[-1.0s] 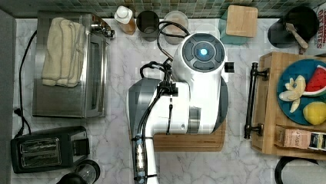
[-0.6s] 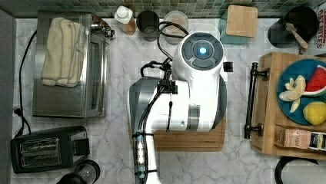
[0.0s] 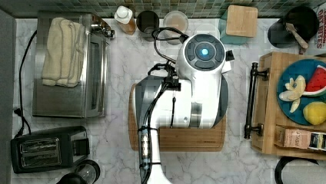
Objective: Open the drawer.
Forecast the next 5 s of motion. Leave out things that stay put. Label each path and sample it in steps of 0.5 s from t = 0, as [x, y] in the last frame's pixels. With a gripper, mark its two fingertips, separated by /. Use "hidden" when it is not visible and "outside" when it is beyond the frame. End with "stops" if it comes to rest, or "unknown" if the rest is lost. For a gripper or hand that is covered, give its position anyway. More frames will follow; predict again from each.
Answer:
gripper: [199, 83]/[176, 71] [220, 78]/[194, 71] [249, 82]/[224, 77] [263, 89]/[239, 83] [264, 89]/[240, 86] [263, 86]/[240, 85] [259, 91]/[236, 89] [257, 93]/[235, 91] [254, 96]/[233, 92] [253, 98]/[232, 93] [249, 96]/[230, 88]

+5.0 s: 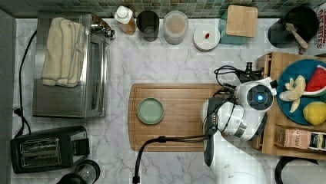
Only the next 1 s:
wooden drawer with black handle: [285, 103] [266, 101] [241, 99]
gripper: [249, 96]/[230, 88] [228, 93]/[209, 85] [202, 90]/[184, 82]

